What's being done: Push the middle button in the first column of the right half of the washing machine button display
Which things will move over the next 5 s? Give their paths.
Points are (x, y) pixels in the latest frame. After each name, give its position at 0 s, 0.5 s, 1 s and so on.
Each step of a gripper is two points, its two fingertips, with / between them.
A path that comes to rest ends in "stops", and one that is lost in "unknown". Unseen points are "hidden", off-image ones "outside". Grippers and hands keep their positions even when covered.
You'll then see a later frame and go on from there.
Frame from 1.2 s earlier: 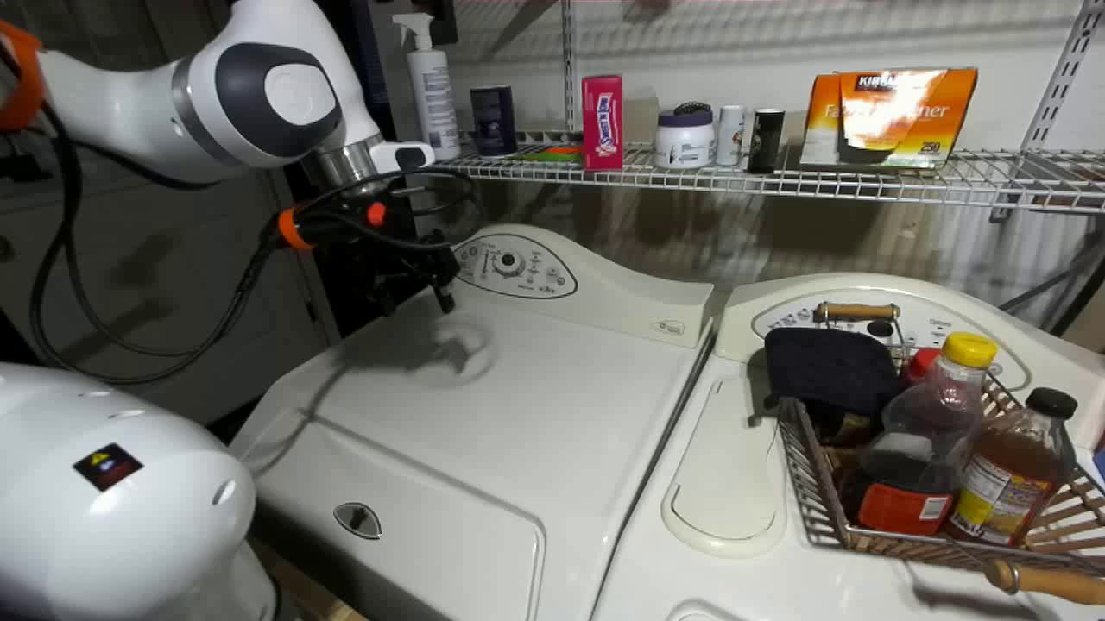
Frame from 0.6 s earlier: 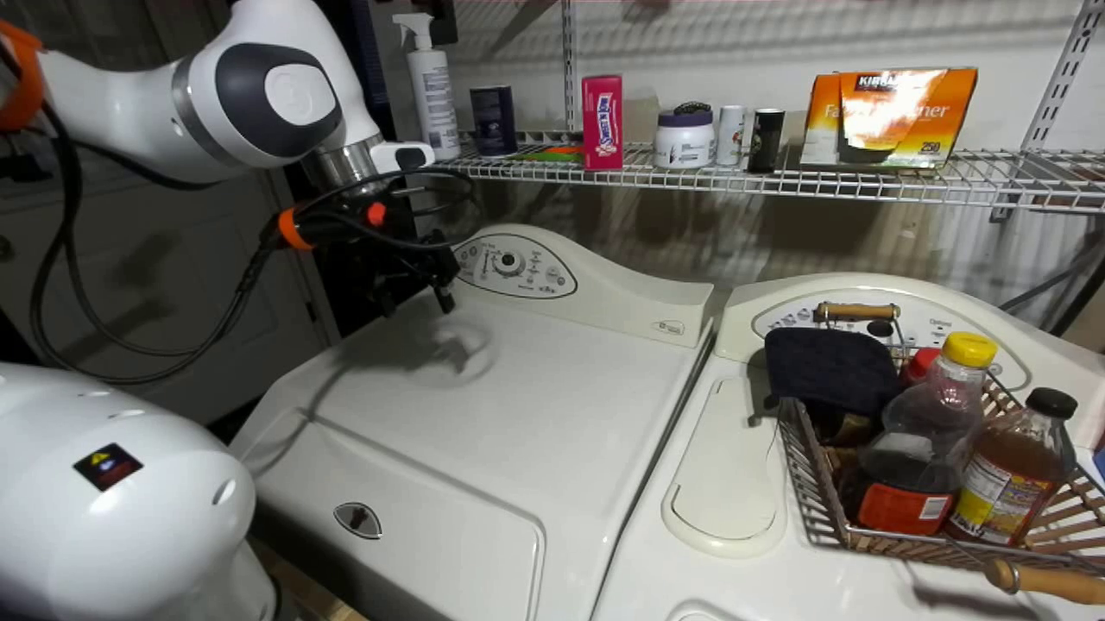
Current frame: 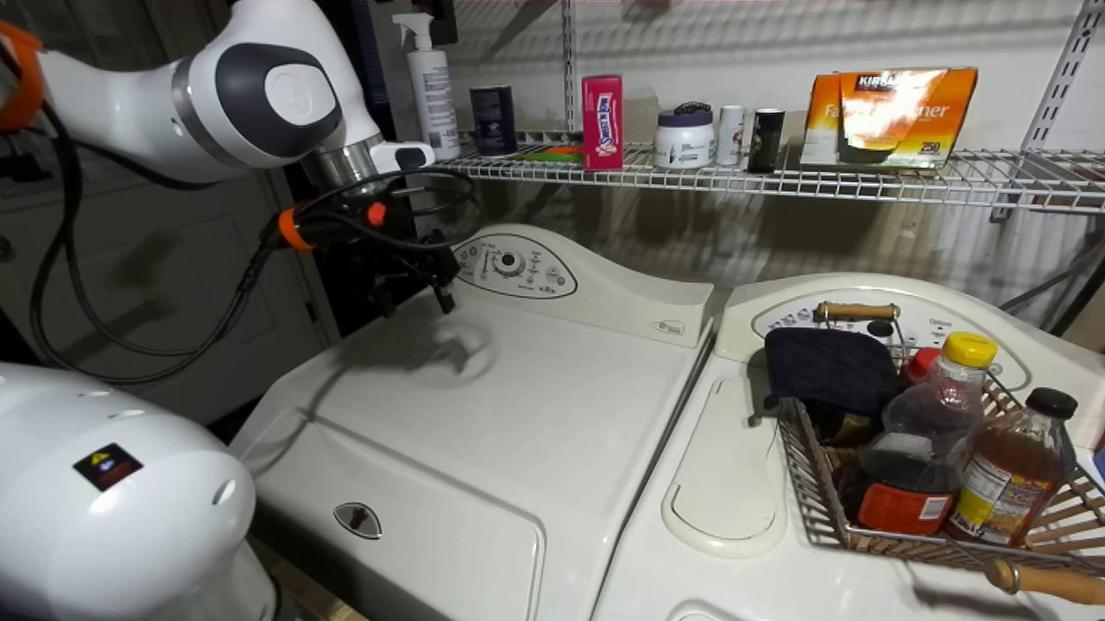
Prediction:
gripper: (451, 308)/(397, 312) (451, 308)/(397, 312) (451, 308)/(397, 312) (451, 308)/(397, 312) (462, 285)/(409, 287) (472, 278)/(423, 270) (486, 262)/(459, 253) (493, 251)/(490, 249) (512, 269)/(511, 269) (523, 276)/(523, 276) (528, 271)/(528, 271)

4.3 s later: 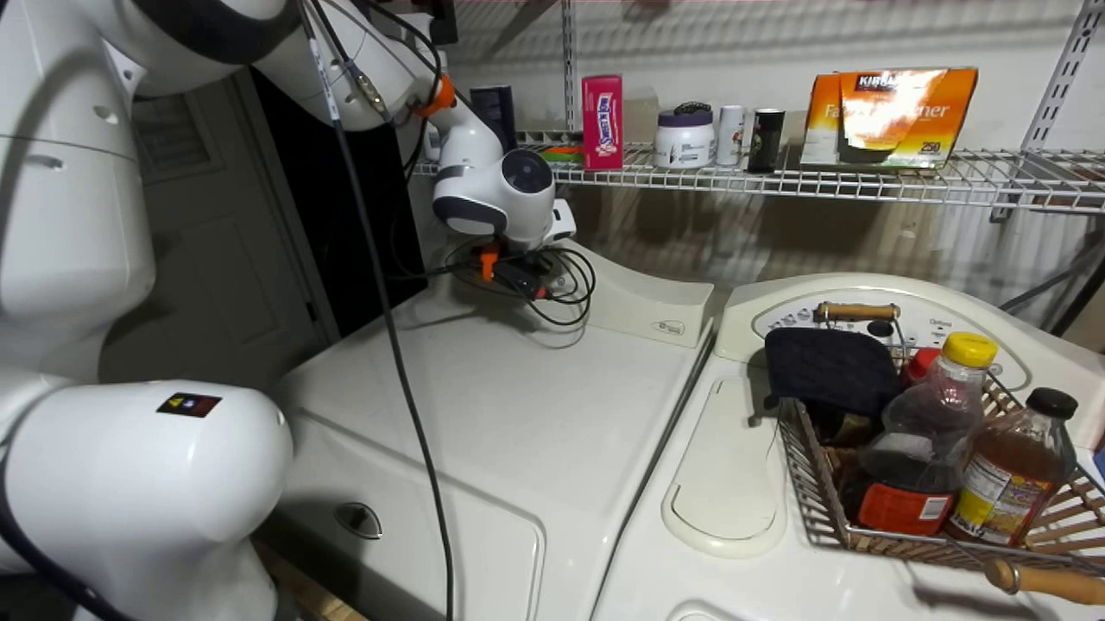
gripper: (521, 273)/(520, 273) (526, 273)/(525, 273) (530, 271)/(530, 271) (532, 273)/(532, 273) (531, 272)/(531, 272) (530, 273)/(530, 272) (531, 273)/(530, 272) (531, 272)/(530, 272) (529, 288)/(516, 282) (520, 274)/(482, 263) (519, 205)/(475, 205)

